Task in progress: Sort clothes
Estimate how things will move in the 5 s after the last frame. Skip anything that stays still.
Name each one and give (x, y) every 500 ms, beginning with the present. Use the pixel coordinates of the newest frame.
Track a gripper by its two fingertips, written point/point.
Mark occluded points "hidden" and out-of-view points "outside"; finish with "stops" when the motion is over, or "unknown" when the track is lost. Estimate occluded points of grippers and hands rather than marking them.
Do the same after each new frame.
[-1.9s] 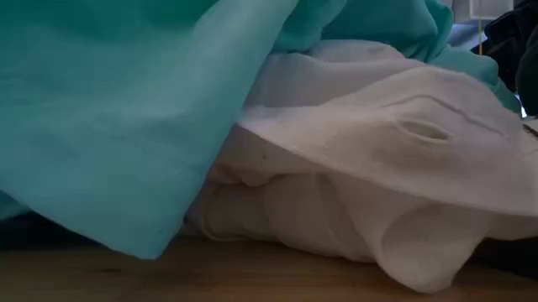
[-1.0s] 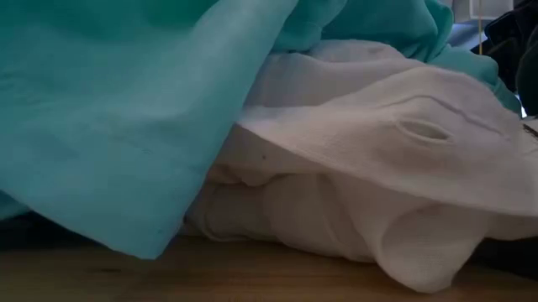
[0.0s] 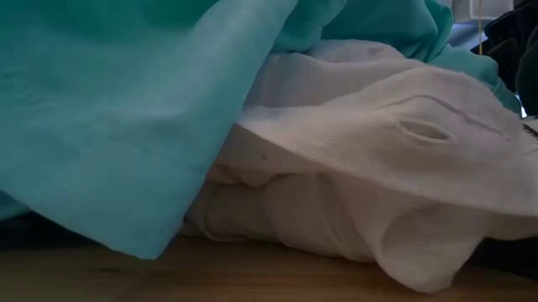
black gripper: (471, 63)/(488, 71) (469, 61)/(486, 69) (462, 52)/(477, 57) (456, 19)/(463, 5) (458, 2)/(469, 10) outside outside outside outside outside (492, 15)/(518, 23)

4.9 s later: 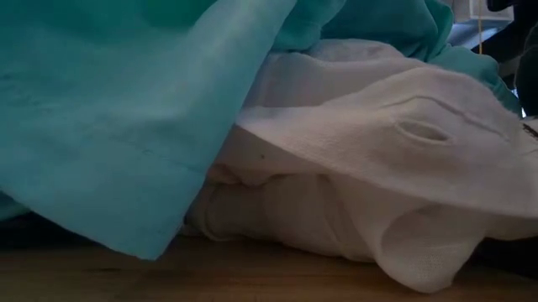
teal garment: (181, 92) (181, 93) (182, 93) (173, 92) (159, 91) (158, 91) (170, 88) (171, 96) stops
white shirt: (370, 159) (371, 158) (373, 157) (369, 154) (363, 149) (363, 143) (369, 153) (369, 156) stops
dark green garment: (530, 74) (531, 79) (532, 85) (530, 66) (528, 37) (530, 34) hidden hidden hidden hidden hidden
black gripper: (491, 8)/(517, 17) (497, 42)/(524, 47) (502, 75)/(531, 76) (511, 67)/(534, 67) (519, 38)/(535, 38) outside outside outside outside outside outside

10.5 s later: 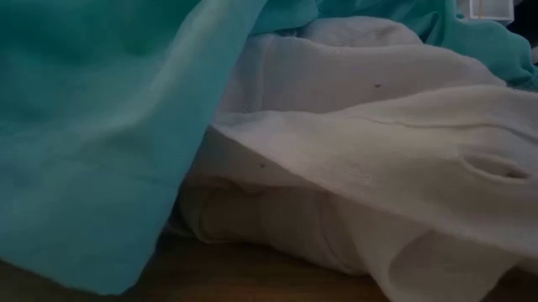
teal garment: (168, 99) (168, 99) (168, 99) (168, 99) (169, 98) (170, 95) (153, 83) (131, 68) (118, 59) hidden hidden
white shirt: (370, 158) (370, 158) (370, 158) (370, 158) (370, 158) (370, 156) (357, 154) (342, 153) (330, 153) (324, 153) (319, 154)
black gripper: outside outside outside outside (412, 22)/(425, 27) (412, 38)/(428, 44) outside outside outside outside outside

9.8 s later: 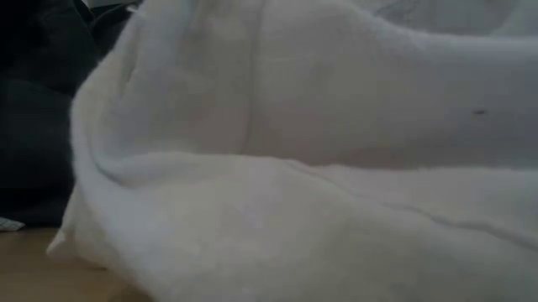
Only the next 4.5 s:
white shirt: (315, 151) (311, 151) (290, 153) (271, 155) (261, 161) (240, 185) (244, 186) (261, 159) (282, 126) (255, 116)
black gripper: outside outside outside outside (345, 59)/(391, 80) (265, 126)/(298, 155) (269, 130)/(298, 151) (370, 42)/(395, 63) outside outside

